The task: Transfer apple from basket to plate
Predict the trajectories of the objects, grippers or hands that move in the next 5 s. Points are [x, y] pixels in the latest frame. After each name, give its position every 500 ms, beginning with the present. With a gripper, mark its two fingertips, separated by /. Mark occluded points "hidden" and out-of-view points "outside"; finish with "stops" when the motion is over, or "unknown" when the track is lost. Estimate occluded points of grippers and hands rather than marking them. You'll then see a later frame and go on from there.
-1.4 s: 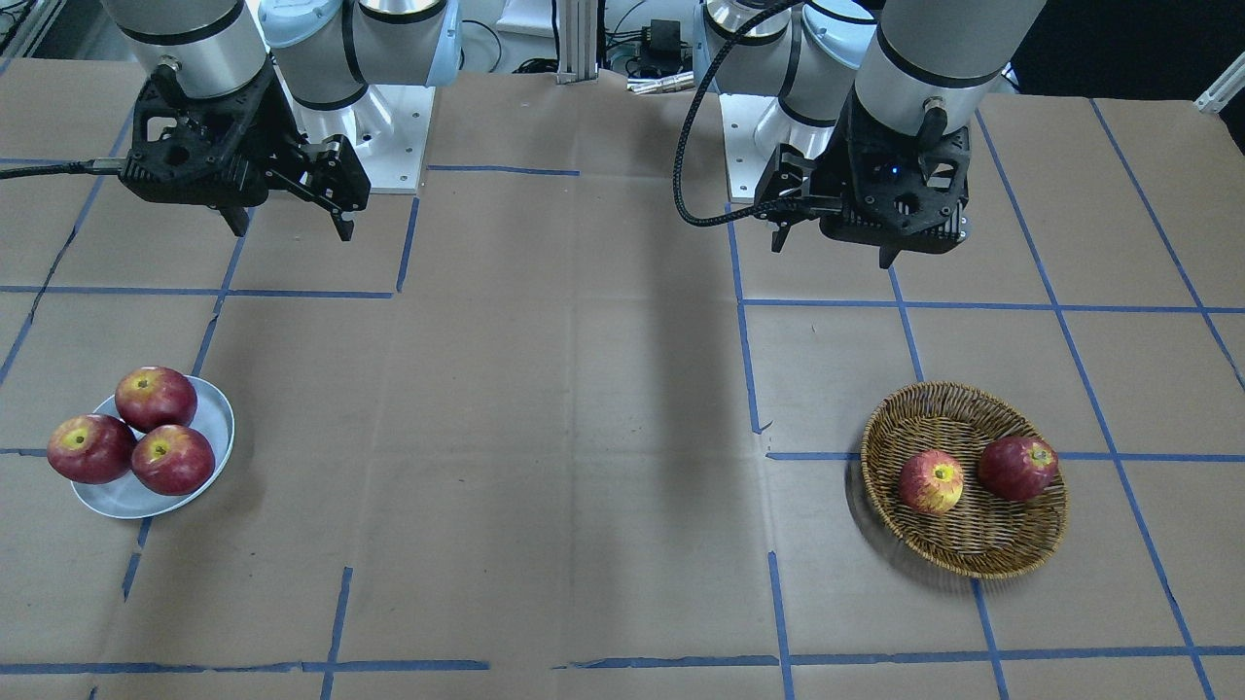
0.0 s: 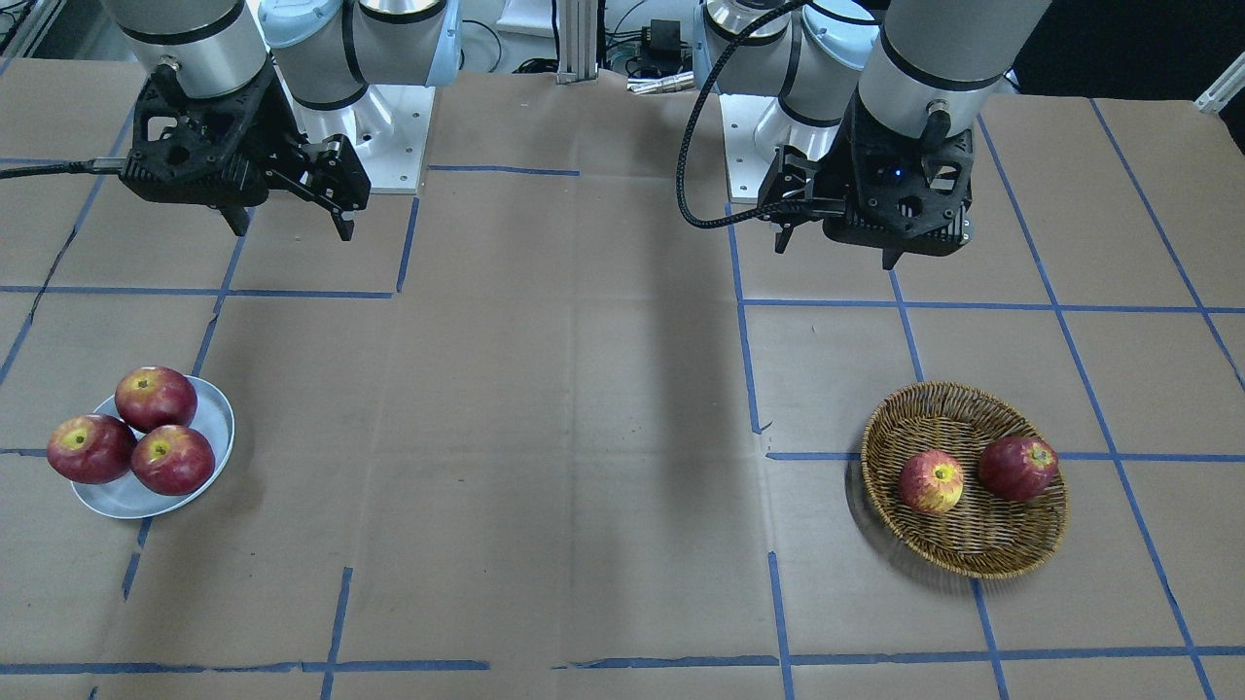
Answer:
red-yellow apple: [932, 480] [932, 480] [932, 480] [932, 480] [932, 480] [932, 480] [932, 480] [932, 480] [907, 475] [868, 467] [789, 464]
robot's left gripper: [879, 263]/[783, 248] [877, 268]/[783, 249] [921, 292]/[834, 268] [974, 352]/[894, 325] [983, 432]/[908, 405] [973, 479]/[900, 453] [965, 505]/[895, 478] [953, 506]/[890, 479] [943, 489]/[906, 474] [911, 476]/[870, 462] [770, 466]/[728, 454]

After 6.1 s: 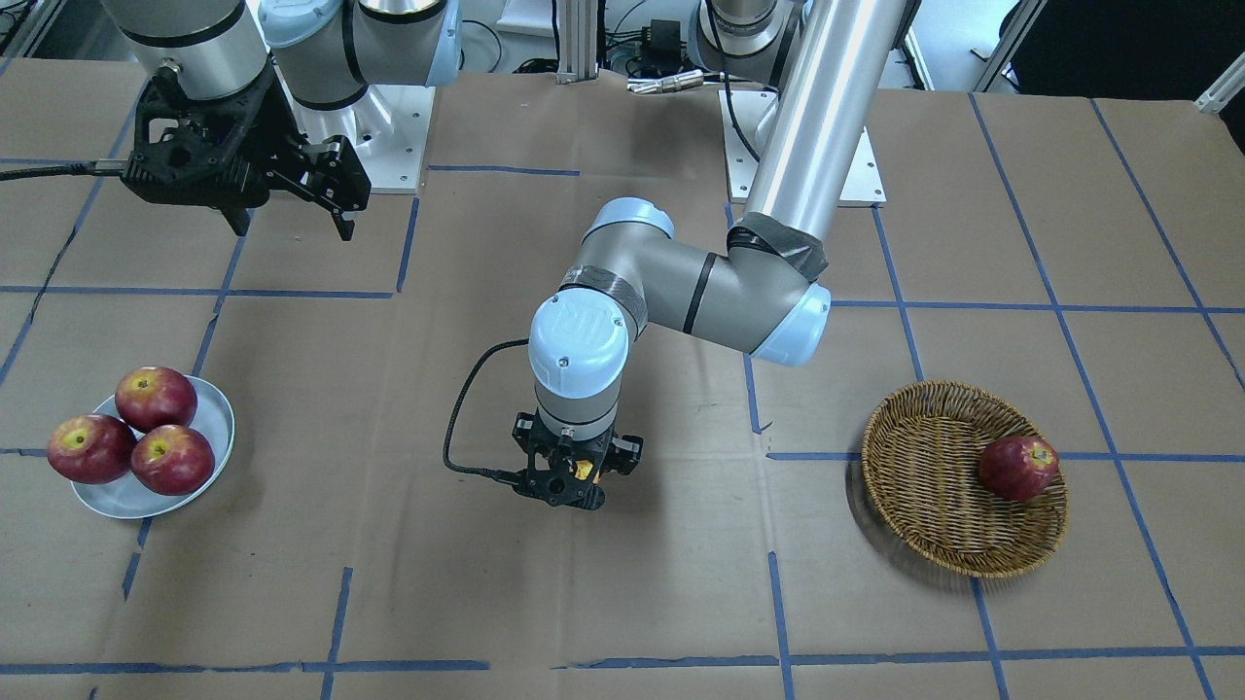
robot's left gripper: [597, 470]/[558, 461] [588, 467]/[551, 458] [601, 469]/[537, 455] [639, 414]/[560, 399] [754, 286]/[662, 273] [796, 290]/[705, 270] [811, 295]/[720, 277] [850, 302]/[758, 286] [864, 305]/[771, 287] [859, 293]/[768, 275] [863, 289]/[773, 272]
robot's right gripper: [345, 234]/[250, 230] [345, 234]/[250, 229] [344, 234]/[249, 230] [344, 235]/[249, 230] [347, 239]/[251, 234] [468, 283]/[377, 278] [572, 340]/[488, 333] [607, 387]/[531, 380] [606, 427]/[535, 422] [608, 454]/[539, 449] [598, 461]/[547, 457]

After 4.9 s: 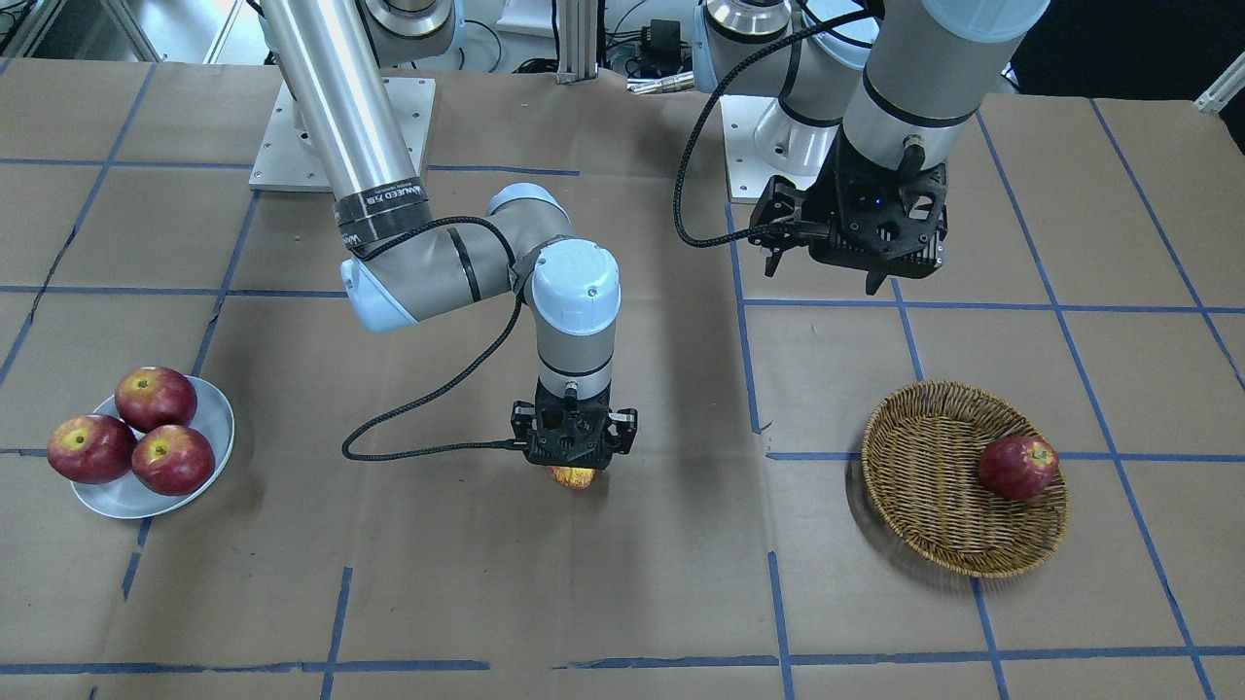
red-yellow apple: [572, 455] [461, 438] [350, 421] [239, 404] [118, 399] [84, 403] [101, 412] [107, 413] stops
robot's right gripper: [603, 459]/[543, 455] [588, 463]/[546, 460] [479, 437]/[433, 434] [284, 405]/[235, 404] [131, 396]/[81, 396] [126, 412]/[78, 413] [143, 416]/[98, 417] [150, 414]/[91, 416] [137, 402]/[51, 405] [156, 319]/[55, 324] [286, 279]/[187, 278]

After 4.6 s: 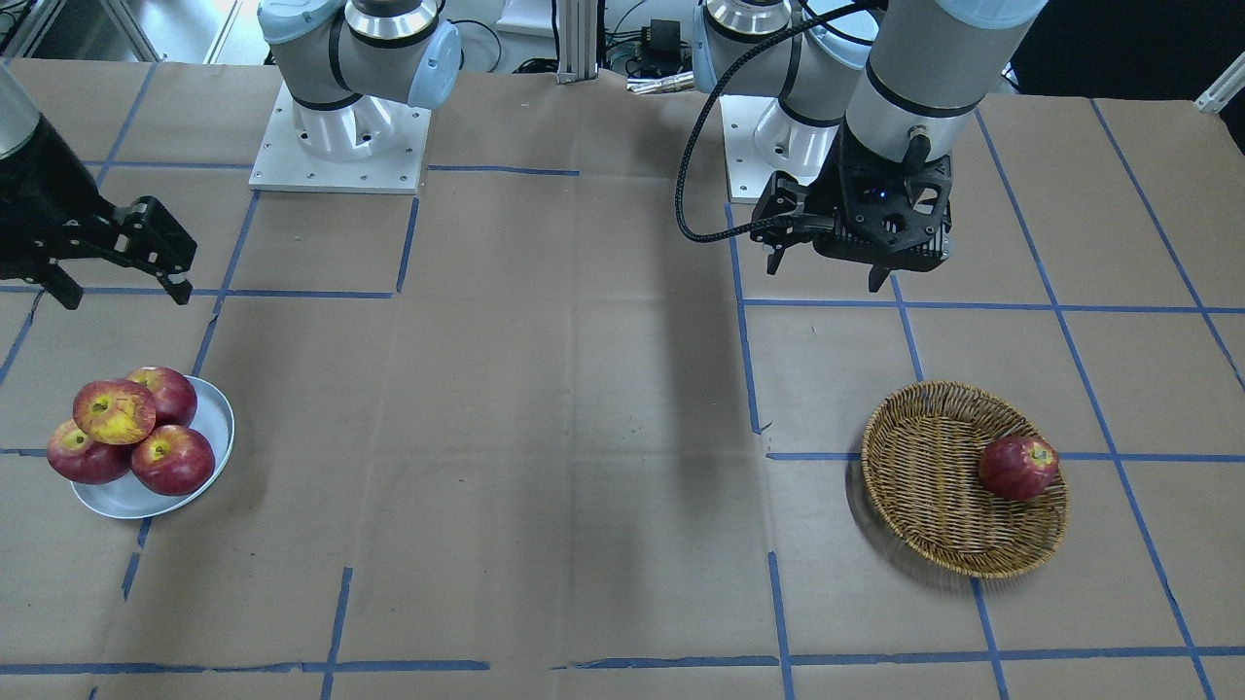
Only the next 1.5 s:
robot's right gripper: [184, 299]/[83, 303] [312, 270]/[214, 269] [328, 231]/[228, 229] [325, 227]/[225, 225]

